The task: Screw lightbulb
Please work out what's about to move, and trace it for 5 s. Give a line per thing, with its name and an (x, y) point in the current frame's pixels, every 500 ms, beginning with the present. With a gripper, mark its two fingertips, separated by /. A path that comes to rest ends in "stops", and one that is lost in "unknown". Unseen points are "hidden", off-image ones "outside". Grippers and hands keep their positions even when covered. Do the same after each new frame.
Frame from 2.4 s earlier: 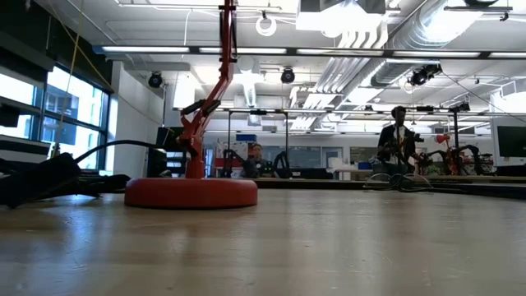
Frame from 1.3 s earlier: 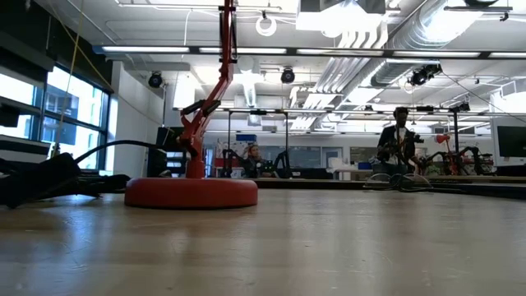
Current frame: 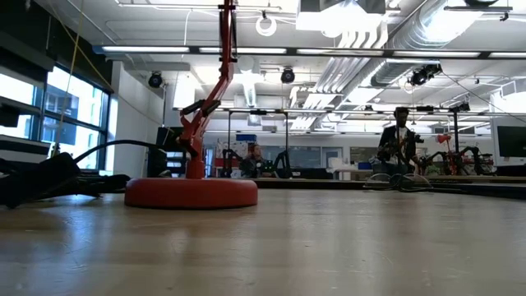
white light bulb: hidden hidden hidden (518, 178) (498, 180) (478, 181) (462, 182) (459, 181) (466, 181) (487, 182) (491, 183)
right gripper: outside outside outside outside outside outside (448, 144)/(497, 145) (434, 167)/(484, 164) (434, 183)/(487, 177) (453, 187)/(514, 181) (456, 183)/(518, 179)

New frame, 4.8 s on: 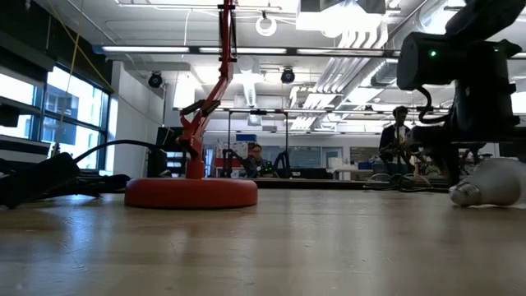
white light bulb: (491, 183) (491, 183) (490, 183) (489, 183) (490, 183) (489, 183) (490, 183) (479, 182) (474, 182) (480, 181) (444, 108)
right gripper: (455, 186)/(524, 181) (457, 178)/(506, 175) (457, 165)/(482, 160) (447, 135)/(447, 117) (445, 131)/(468, 113) (472, 152)/(500, 148) (470, 164)/(508, 163) (457, 167)/(502, 168) (450, 176)/(498, 184) (457, 184)/(502, 198) (431, 112)/(462, 117)

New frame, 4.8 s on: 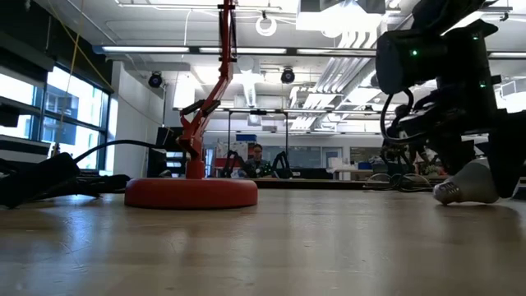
white light bulb: (480, 181) (402, 24) hidden hidden hidden hidden hidden hidden hidden hidden hidden
right gripper: (463, 184)/(505, 197) (396, 30)/(414, 25) outside outside outside outside outside outside outside outside outside

